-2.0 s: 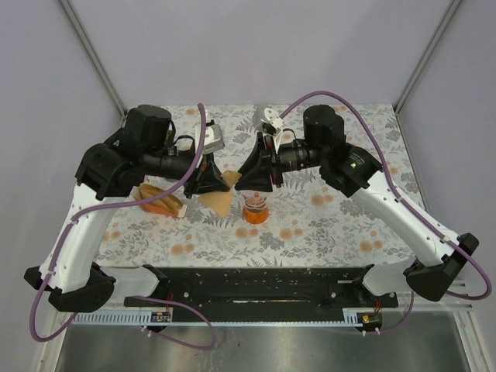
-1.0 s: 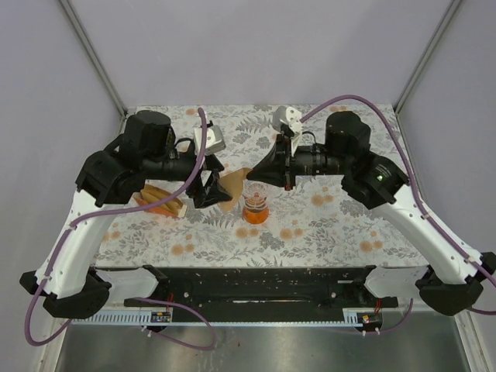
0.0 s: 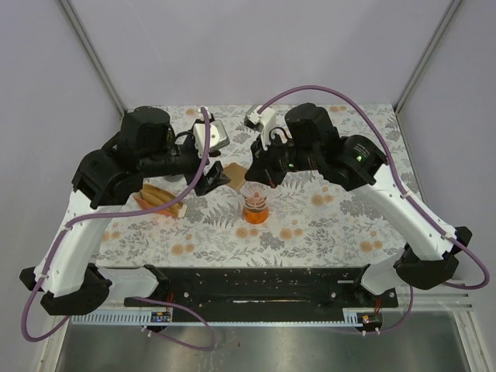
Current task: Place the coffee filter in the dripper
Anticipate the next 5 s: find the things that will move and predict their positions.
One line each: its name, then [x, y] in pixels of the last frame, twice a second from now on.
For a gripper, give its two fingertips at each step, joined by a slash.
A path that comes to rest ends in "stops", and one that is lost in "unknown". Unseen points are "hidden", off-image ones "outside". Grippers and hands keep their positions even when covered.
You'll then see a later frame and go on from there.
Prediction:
brown paper coffee filter: [235, 177] [228, 182] [224, 185] [224, 185] [226, 188] [227, 195] [226, 200] [226, 203] [227, 203] [230, 206] [228, 210]
robot's left gripper: [221, 154]/[230, 178] [229, 167]/[231, 172] [232, 167]/[233, 170] [231, 172]/[231, 172] [232, 171]/[232, 171] [237, 184]/[237, 184] [236, 182]/[236, 186] [236, 186]/[236, 186] [237, 184]/[237, 185] [237, 188]/[238, 193] [235, 180]/[237, 204]
robot's right gripper: [246, 177]/[246, 177] [244, 183]/[244, 183] [244, 186]/[244, 186] [244, 186]/[244, 186] [242, 189]/[242, 189] [249, 199]/[249, 199] [249, 203]/[249, 203] [249, 203]/[249, 203] [248, 204]/[248, 204] [248, 204]/[248, 204] [250, 210]/[250, 210]

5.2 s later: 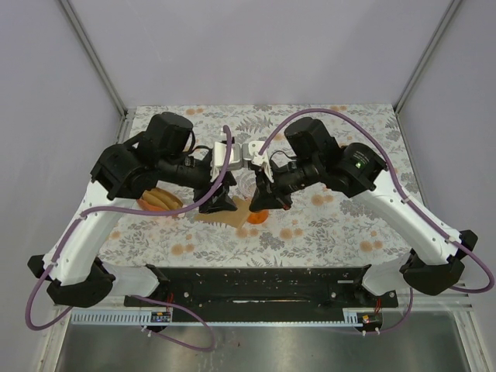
brown paper coffee filter: [226, 212] [230, 202] [231, 213] [232, 227] [233, 241] [233, 240] [232, 238] [232, 238] [231, 238] [230, 236] [226, 230]
robot's left gripper: [236, 185]/[238, 208] [237, 192]/[237, 192] [226, 183]/[226, 183] [218, 177]/[222, 201] [212, 204]/[214, 219] [216, 217]/[215, 228] [219, 219]/[219, 219] [220, 215]/[220, 215] [221, 214]/[221, 214] [221, 215]/[221, 216] [220, 212]/[221, 219]
robot's right gripper: [250, 209]/[250, 209] [248, 212]/[248, 192] [235, 202]/[237, 180] [225, 201]/[225, 201] [239, 242]/[239, 242] [239, 239]/[239, 239] [238, 238]/[238, 238] [238, 239]/[238, 239] [237, 239]/[237, 239] [236, 238]/[236, 238] [234, 233]/[234, 233]

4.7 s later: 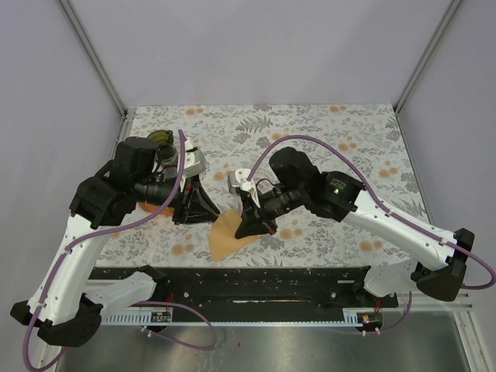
brown paper coffee filter: [229, 236] [224, 225] [216, 210] [195, 175] [181, 149] [182, 147] [180, 146] [179, 149] [182, 152] [184, 154] [187, 155]
robot's left gripper: [220, 213]/[221, 218] [220, 211]/[221, 220] [220, 213]/[220, 213] [187, 157]/[187, 157] [180, 150]/[180, 150] [179, 149]/[179, 149] [181, 149]/[181, 149] [177, 151]/[177, 151] [179, 152]/[179, 152] [176, 150]/[176, 150] [180, 150]/[180, 150]
robot's right gripper: [235, 236]/[235, 236] [232, 231]/[232, 231] [226, 221]/[226, 215] [219, 172]/[234, 152] [181, 172]/[195, 156] [176, 163]/[186, 153] [181, 158]/[184, 156] [191, 150]/[193, 148] [182, 154]/[190, 148] [195, 144]/[195, 144] [189, 147]/[199, 140]

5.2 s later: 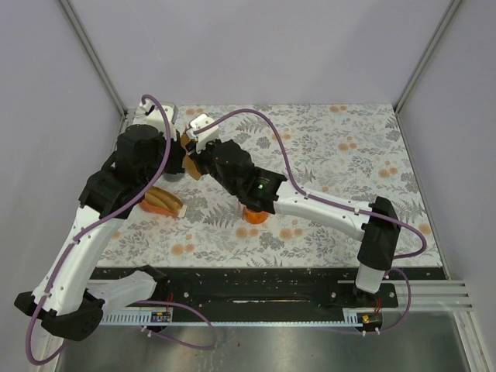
brown paper coffee filter: [190, 157] [193, 156] [197, 156] [201, 156] [203, 157] [204, 157] [206, 157] [217, 156] [241, 168] [248, 177] [250, 178]
robot's left gripper: [184, 151]/[184, 151] [178, 147]/[178, 147] [181, 147]/[187, 148] [184, 149]/[196, 152] [192, 151]/[192, 151] [196, 157]/[196, 157] [193, 152]/[193, 152] [185, 144]/[205, 153] [189, 144]/[212, 154] [200, 157]/[221, 165] [210, 162]/[230, 169]
robot's right gripper: [190, 147]/[195, 143] [203, 141]/[203, 141] [207, 140]/[207, 140] [206, 139]/[206, 139] [212, 141]/[212, 141] [209, 147]/[217, 140] [218, 142]/[218, 142] [230, 143]/[230, 143] [259, 163]/[259, 163] [263, 178]/[263, 178] [259, 181]/[267, 177]

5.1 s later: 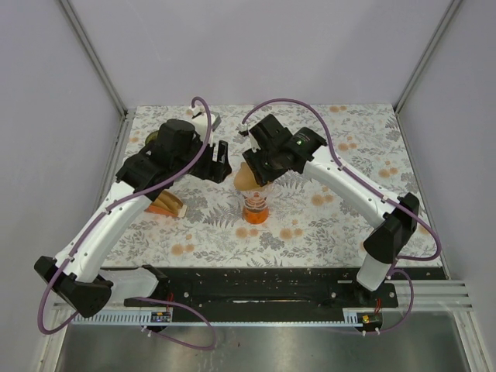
robot's left gripper: [211, 163]/[231, 170] [212, 163]/[231, 170] [208, 161]/[229, 168] [201, 165]/[222, 171] [216, 174]/[233, 178] [225, 179]/[239, 182] stops
robot's right gripper: [258, 182]/[268, 175] [254, 178]/[271, 167] [259, 167]/[261, 165] [256, 188]/[256, 188] [252, 192]/[252, 192] [252, 194]/[252, 194] [251, 194]/[251, 194] [251, 193]/[251, 193] [250, 188]/[251, 187] [252, 179]/[254, 177] [261, 163]/[275, 154]

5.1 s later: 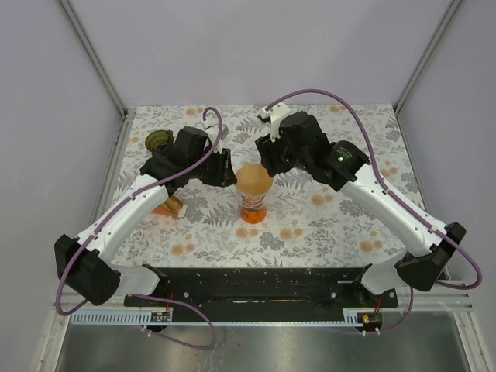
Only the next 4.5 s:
robot's left gripper: [228, 179]/[236, 180] [228, 179]/[236, 180] [228, 179]/[237, 181] [224, 176]/[238, 180] [218, 170]/[235, 174] [185, 157]/[204, 158] [142, 155]/[171, 155] [123, 169]/[153, 166] [127, 168]/[156, 166] [128, 168]/[157, 166]
robot's right gripper: [262, 163]/[278, 153] [262, 180]/[278, 170] [259, 184]/[274, 174] [257, 182]/[273, 172] [256, 174]/[272, 162] [263, 163]/[278, 149] [217, 219]/[216, 208] [222, 220]/[222, 220] [231, 216]/[231, 216] [242, 212]/[242, 212]

